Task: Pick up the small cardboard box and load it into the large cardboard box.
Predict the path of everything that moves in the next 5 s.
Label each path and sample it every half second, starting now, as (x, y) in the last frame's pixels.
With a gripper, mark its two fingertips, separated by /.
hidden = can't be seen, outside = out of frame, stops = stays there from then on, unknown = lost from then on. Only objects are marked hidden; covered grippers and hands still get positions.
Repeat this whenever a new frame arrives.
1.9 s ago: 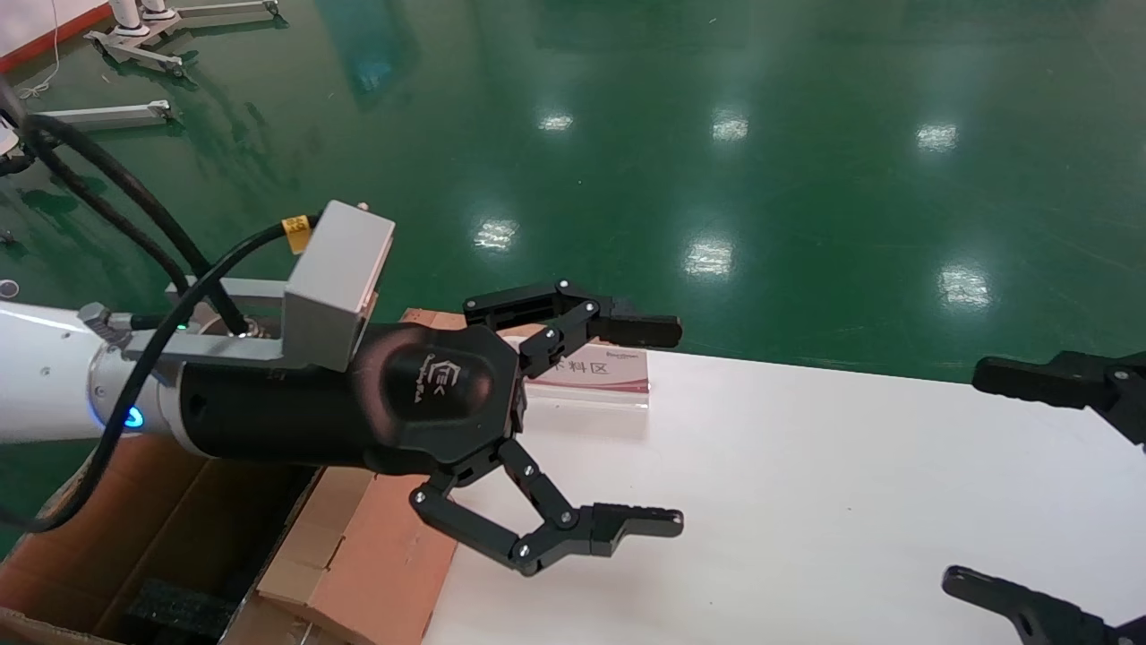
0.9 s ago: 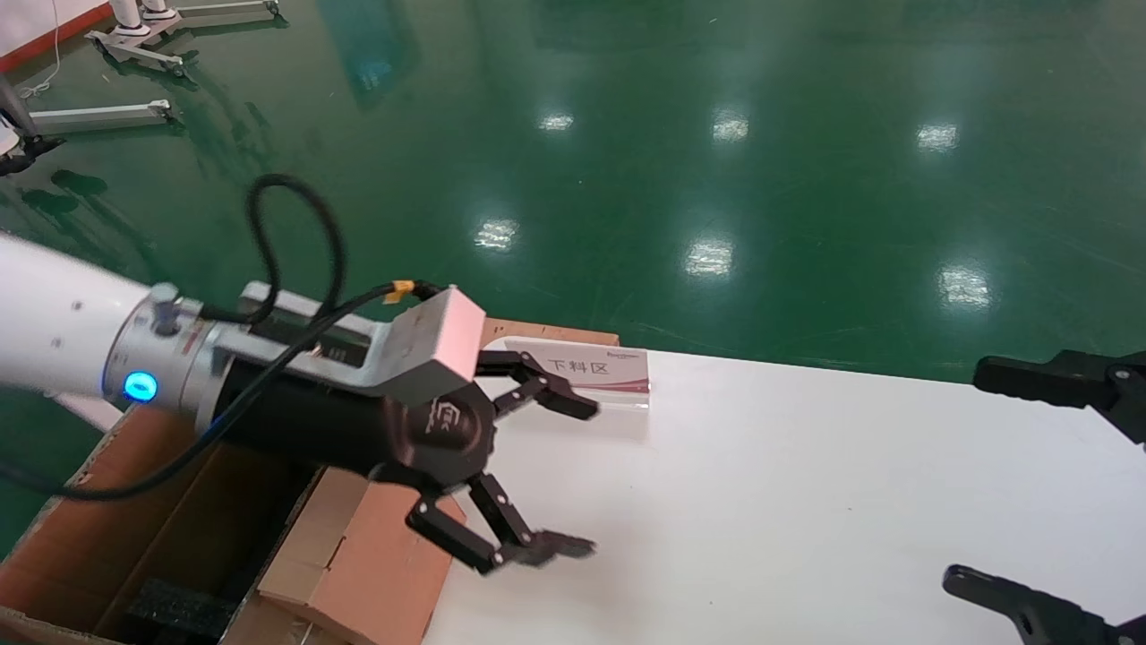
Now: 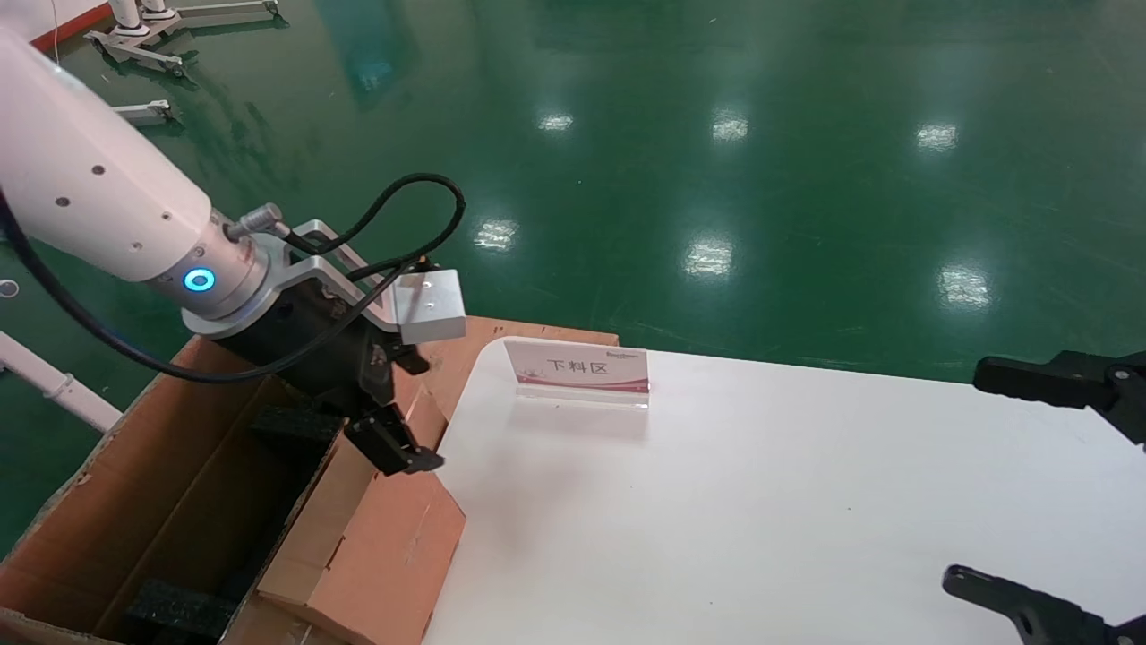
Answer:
small cardboard box: (364, 532) (364, 532) (364, 532) (364, 532) (364, 532) (364, 532) (365, 531) (368, 521) (377, 478) (406, 308) (235, 199)
robot's left gripper: (449, 454)/(444, 376) (396, 487)/(380, 414) (381, 509)/(358, 437) (388, 520)/(364, 450) (384, 532)/(360, 463) (385, 534)/(361, 466) (384, 530)/(364, 471) (381, 518)/(370, 486) (415, 467)/(410, 455) (389, 297)/(385, 288) (230, 230)/(224, 221)
robot's right gripper: outside/(1138, 434) outside/(1138, 434) outside/(1138, 434) outside/(1138, 434) outside/(1139, 434) outside/(1138, 434) (1115, 639)/(1117, 445) (1080, 578)/(1084, 475) (1069, 534)/(1070, 507) stops

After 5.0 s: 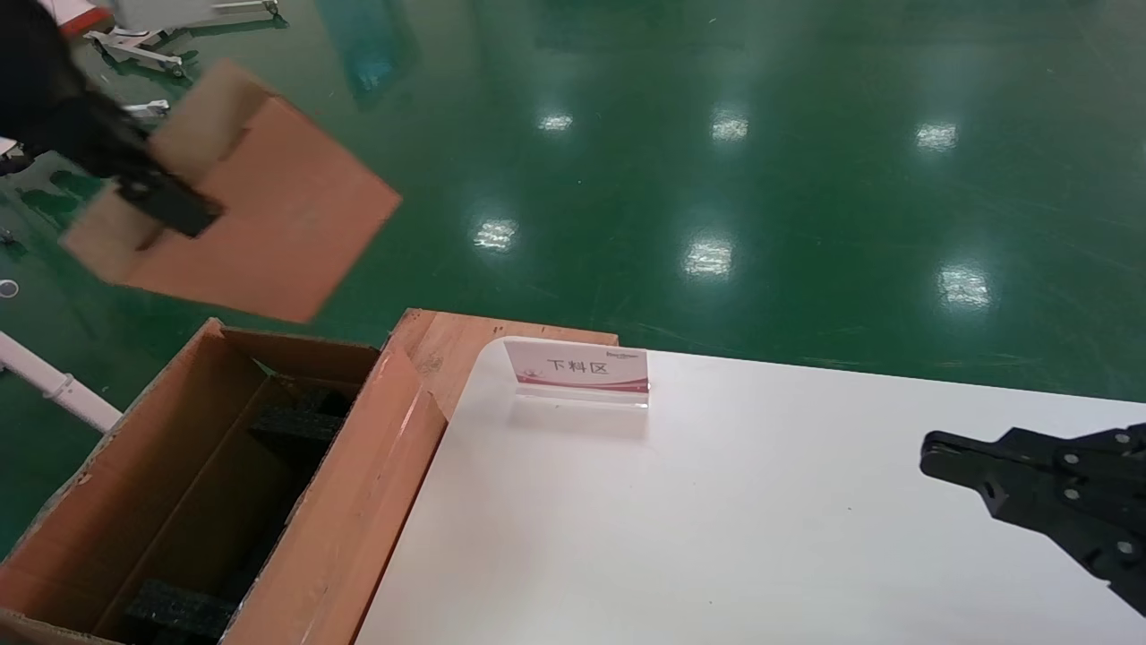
small cardboard box: (235, 199) (116, 335) (77, 417) (126, 461) (148, 471) (145, 474) (134, 479) (139, 480) (147, 469) (154, 459) (152, 469)
robot's left gripper: (230, 230)/(224, 221) (98, 337)/(92, 328) (84, 414)/(79, 407) (124, 454)/(119, 449) (152, 460)/(147, 455) (144, 465)/(139, 461) (130, 469)/(124, 464) (129, 460)/(124, 455) (139, 434)/(133, 430) (143, 447)/(137, 443) (142, 452)/(134, 447)
robot's right gripper: (1069, 526)/(1069, 514) (1071, 547)/(1074, 496) (1093, 604)/(1098, 460) outside/(1129, 439) outside/(1139, 434) stops

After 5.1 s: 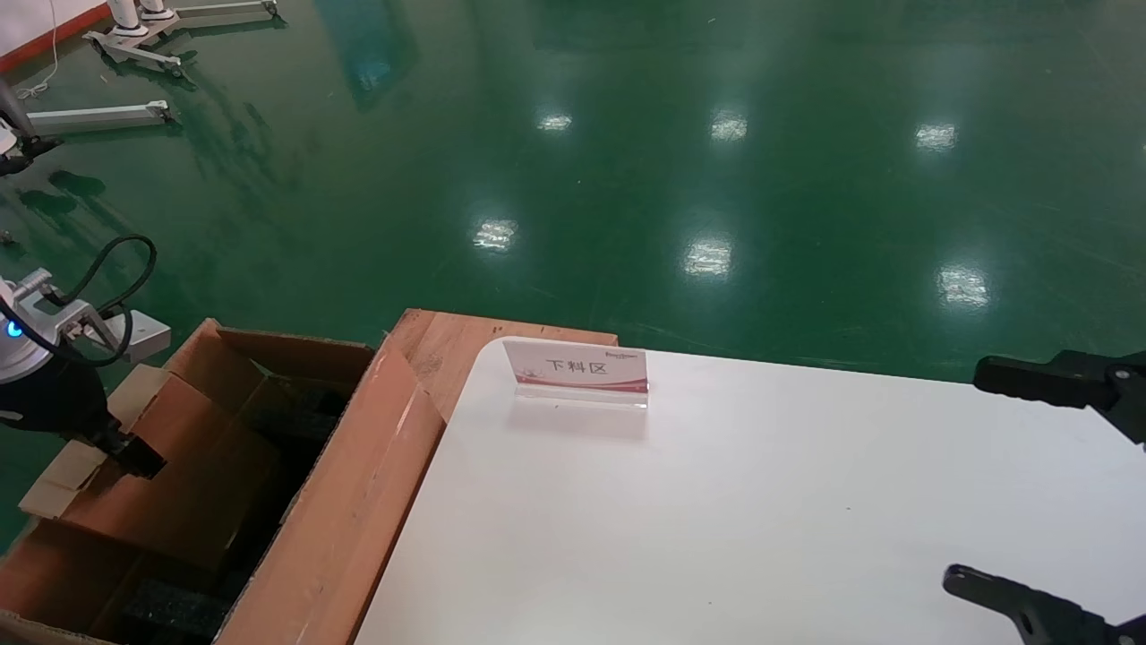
small cardboard box: (152, 471) (170, 480) (203, 496) (235, 512) (261, 525) stops
robot's left gripper: (142, 452)/(132, 446) (149, 456)/(122, 439) (202, 413)/(161, 382) (292, 352)/(260, 310) (390, 360)/(369, 310) (545, 432)/(533, 368) (657, 478)/(648, 386) (693, 491)/(687, 356) (655, 487)/(649, 319) stops

